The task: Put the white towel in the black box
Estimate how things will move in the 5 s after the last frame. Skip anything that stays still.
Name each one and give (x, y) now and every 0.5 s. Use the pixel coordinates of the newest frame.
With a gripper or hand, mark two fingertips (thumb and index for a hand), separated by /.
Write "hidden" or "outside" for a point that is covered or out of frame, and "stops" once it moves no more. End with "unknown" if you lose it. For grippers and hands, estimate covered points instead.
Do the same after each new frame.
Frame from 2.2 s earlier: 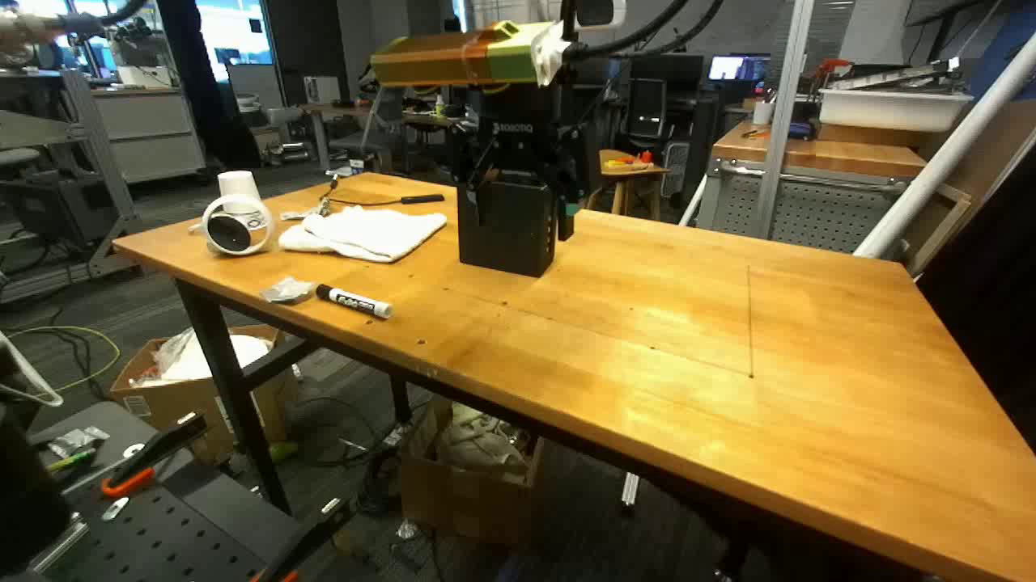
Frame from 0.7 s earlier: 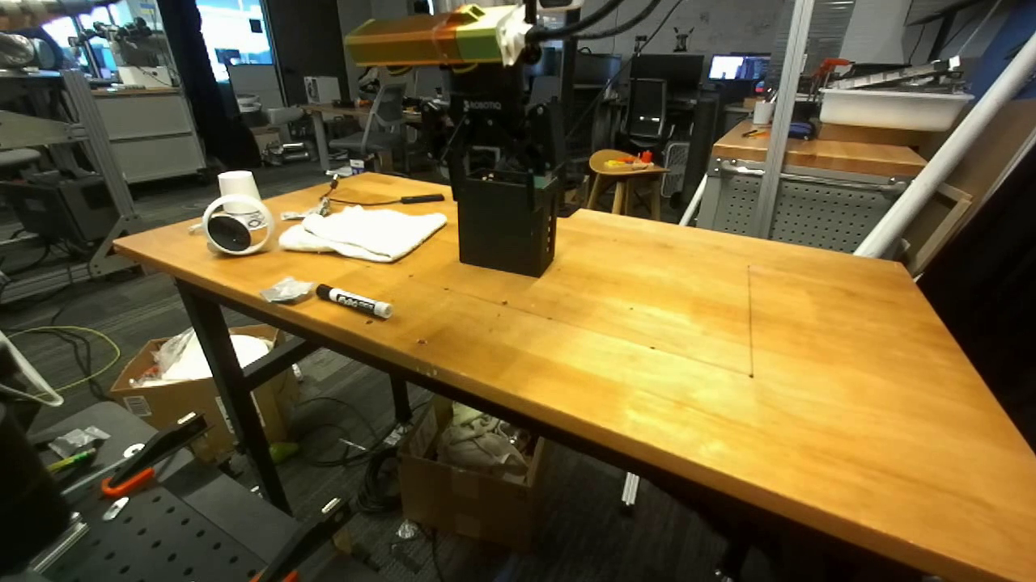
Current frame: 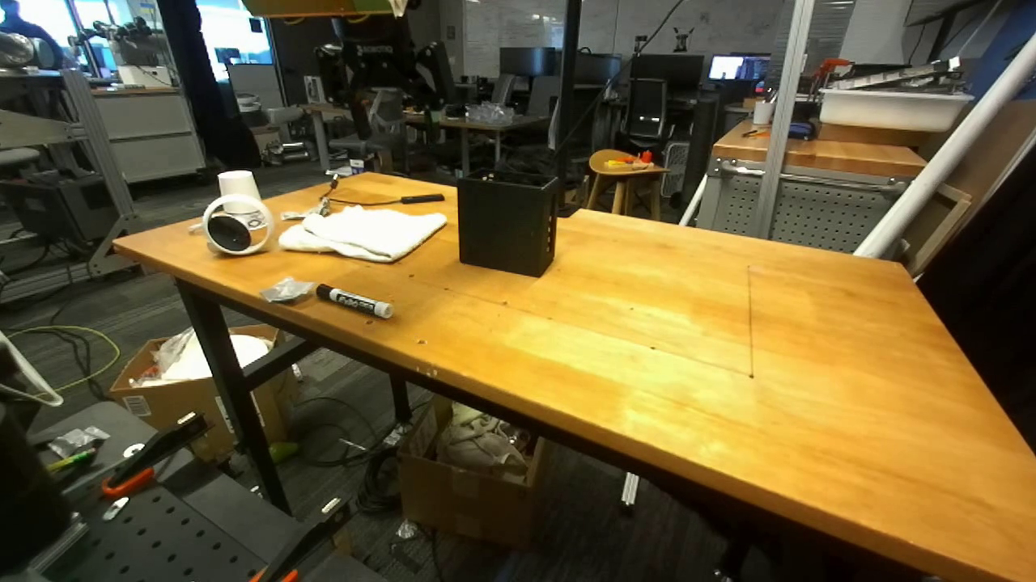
white towel: (364, 233) (364, 233) (364, 233) (364, 233) (364, 233) (365, 232) (365, 230) (393, 213) (450, 173) (482, 160) (491, 167)
human hand: outside outside (62, 165)/(99, 176) (52, 202)/(89, 214) (43, 239)/(79, 253) (34, 250)/(70, 265) (23, 211)/(60, 225) (15, 143)/(40, 157) outside outside outside
gripper: (434, 141)/(370, 140) (378, 110)/(315, 116) (361, 105)/(306, 114) (386, 152)/(337, 160) (398, 205)/(351, 215) (380, 225)/(337, 235) (371, 221)/(355, 225) (396, 191)/(392, 192) (463, 130)/(458, 132) (540, 122)/(535, 124) (540, 166)/(534, 168)

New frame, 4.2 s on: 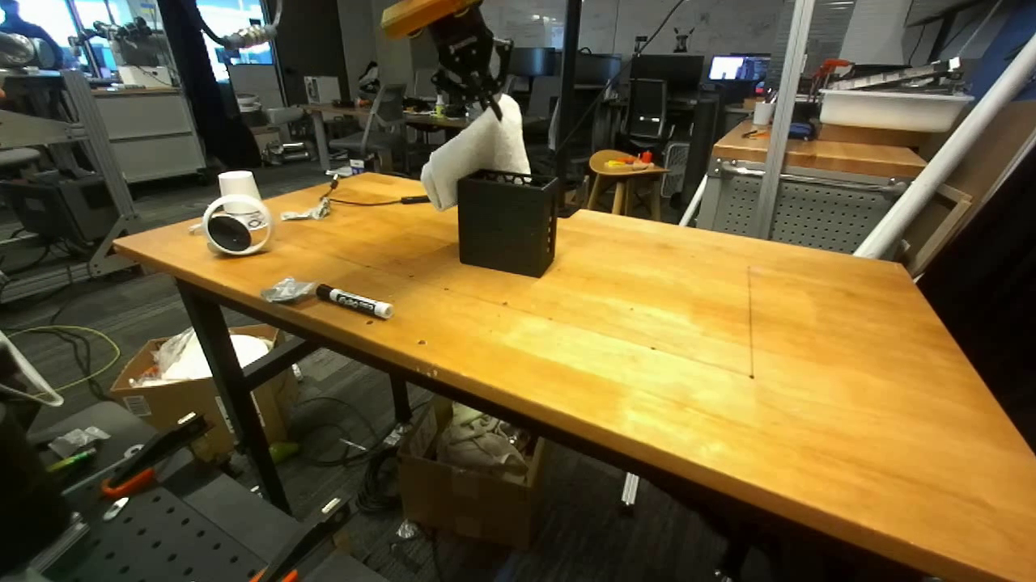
white towel: (476, 155) (485, 162) (495, 170) (503, 177) (490, 188) (477, 199) (467, 205) stops
black box: (507, 225) (507, 225) (507, 225) (506, 225) (496, 229) (487, 232) (477, 234) (473, 233) stops
gripper: (498, 120)/(493, 122) (546, 135)/(540, 137) (537, 182)/(531, 183) (527, 192)/(521, 193) (497, 227)/(492, 227) (494, 238)/(487, 237) (504, 207)/(465, 204) (498, 160)/(444, 158) (470, 148)/(413, 147) (443, 145)/(387, 144) (445, 166)/(394, 164)

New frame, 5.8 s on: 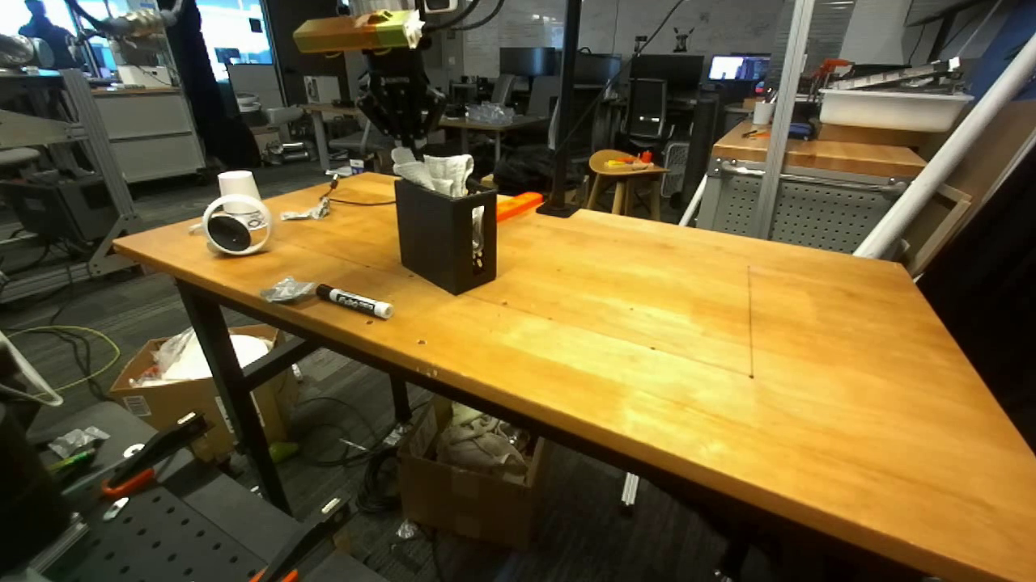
white towel: (445, 204) (448, 199) (460, 210) (466, 228) (448, 237) (441, 235) (444, 233) (444, 233) (444, 233) (443, 238) (442, 245)
gripper: (419, 165)/(415, 165) (430, 154)/(425, 154) (461, 173)/(457, 174) (469, 208)/(465, 209) (440, 230)/(435, 230) (445, 234)/(410, 226) (474, 196)/(416, 185) (464, 169)/(422, 162) (448, 176)/(441, 175) (452, 190)/(451, 190) (450, 237)/(450, 237)

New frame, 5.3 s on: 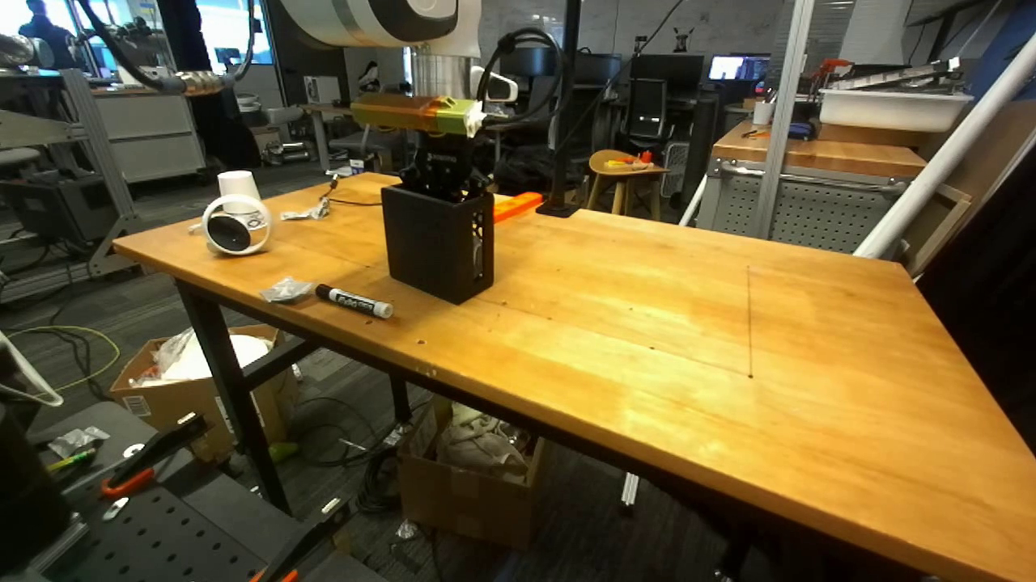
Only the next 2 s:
gripper: (447, 242)/(447, 242) (447, 239)/(447, 239) (472, 195)/(471, 195) (490, 135)/(483, 135) (495, 131)/(479, 129)

